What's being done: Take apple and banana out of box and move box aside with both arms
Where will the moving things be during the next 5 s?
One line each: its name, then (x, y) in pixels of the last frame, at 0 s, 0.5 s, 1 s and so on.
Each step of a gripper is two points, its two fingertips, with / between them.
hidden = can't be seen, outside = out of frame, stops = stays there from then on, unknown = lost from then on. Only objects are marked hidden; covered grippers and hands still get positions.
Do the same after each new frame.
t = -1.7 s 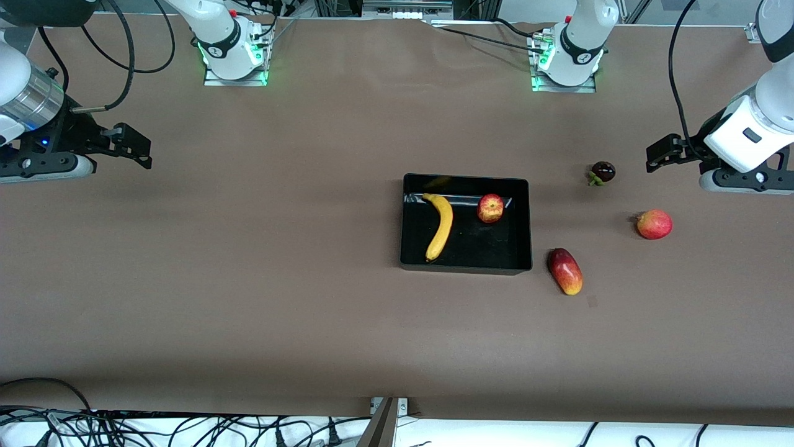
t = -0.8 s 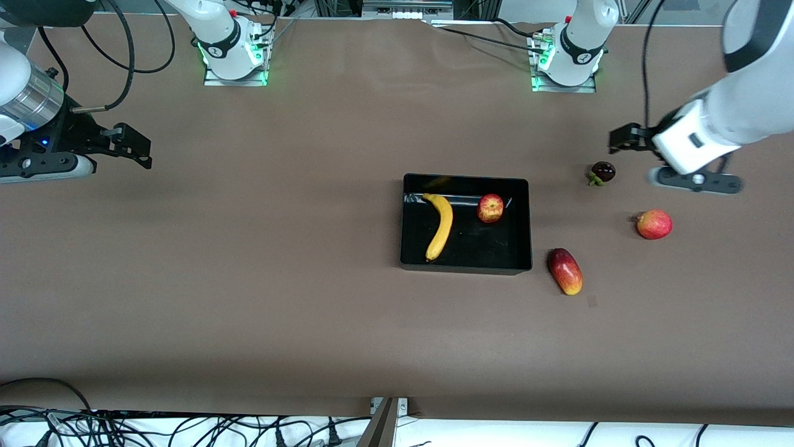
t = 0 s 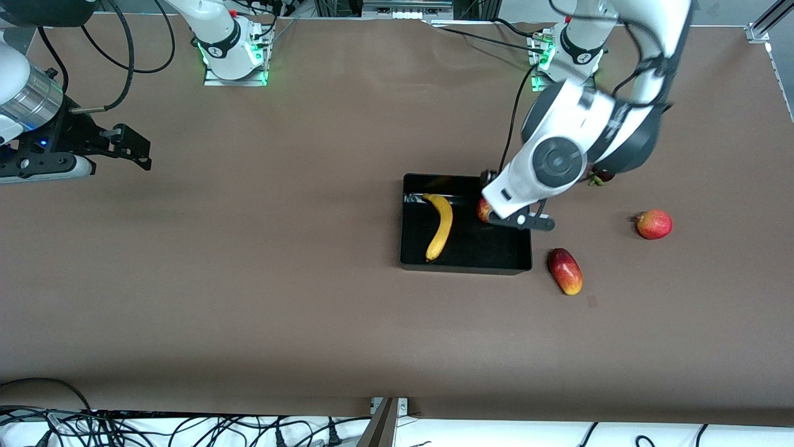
robot's left gripper: (492, 182)/(531, 187) (483, 201)/(516, 208) (477, 202)/(509, 210) (478, 205)/(500, 210) (490, 198)/(516, 203) (568, 192)/(594, 200) (584, 207)/(607, 219) (586, 214)/(608, 226) (561, 199)/(581, 210) (557, 193)/(587, 207) (523, 182)/(558, 197)

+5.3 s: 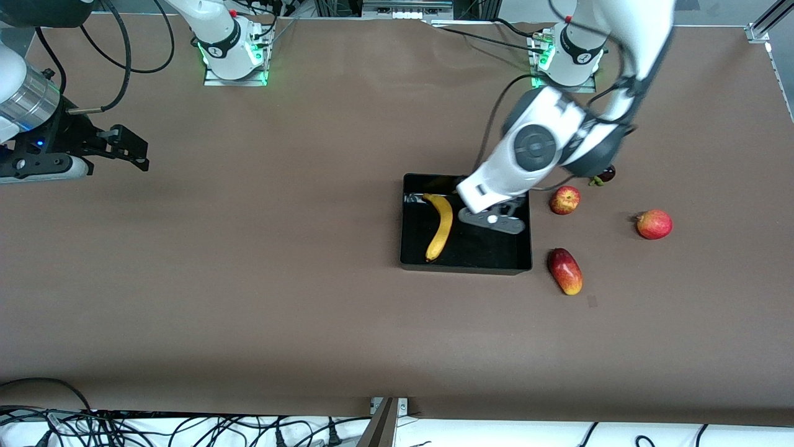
yellow banana: (442, 226) (442, 226) (442, 226) (447, 228) (465, 236) (507, 234) (588, 233) (629, 241) (625, 244) (612, 245) (606, 247)
robot's left gripper: (463, 195)/(498, 203) (432, 212)/(464, 215) (429, 214)/(458, 217) (438, 218)/(451, 219) (452, 227)/(465, 228) (505, 226)/(521, 227) (589, 225)/(603, 230) (629, 233)/(643, 238) (623, 239)/(636, 242) (606, 239)/(619, 240) (601, 240)/(627, 241)
robot's right gripper: (94, 171)/(145, 167) (94, 171)/(145, 167) (94, 171)/(145, 167) (94, 171)/(145, 167) (94, 171)/(145, 167) (94, 171)/(145, 167) (94, 171)/(145, 167) (96, 171)/(147, 167) (100, 174)/(150, 169) (109, 185)/(157, 181) (108, 185)/(157, 181)

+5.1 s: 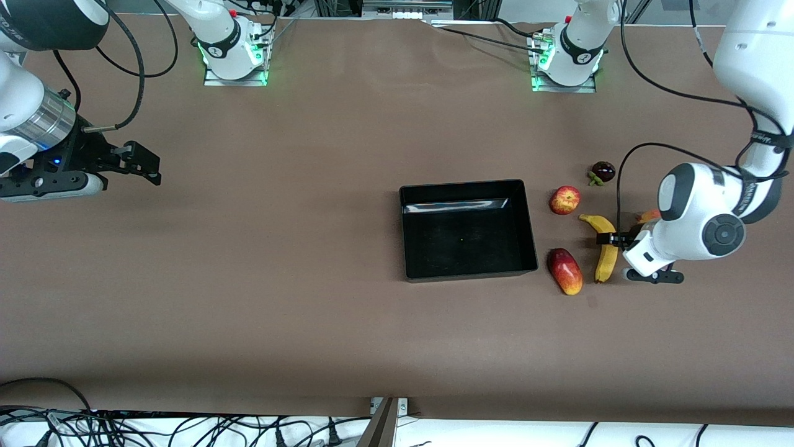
black rectangular box: (468, 230) (468, 230) (468, 230) (468, 230) (468, 230) (468, 230) (468, 231) (439, 251) (355, 254) (256, 246) (222, 232)
robot's left gripper: (601, 240)/(633, 242) (610, 222)/(651, 228) (612, 187)/(658, 197) (655, 178)/(705, 185) (673, 167)/(727, 172) (673, 163)/(726, 168) stops
robot's right gripper: (108, 185)/(157, 181) (128, 184)/(176, 177) (171, 174)/(217, 164) (270, 187)/(312, 183) (347, 187)/(385, 188) (385, 193)/(418, 195) (393, 201)/(406, 201) (383, 213)/(385, 213) (270, 239)/(271, 238) (185, 220)/(186, 220) (159, 206)/(160, 206)

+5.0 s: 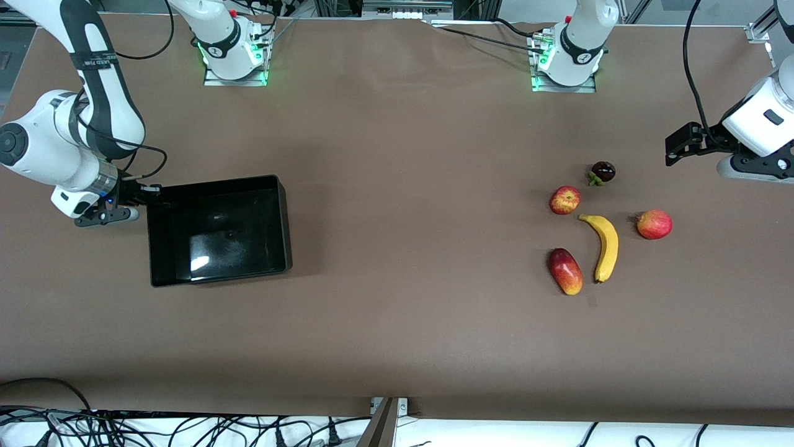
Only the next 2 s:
robot's right gripper: (159, 205)/(160, 205) (155, 201)/(156, 201) (158, 199)/(167, 199) (134, 218)/(167, 215) (112, 196)/(154, 189)

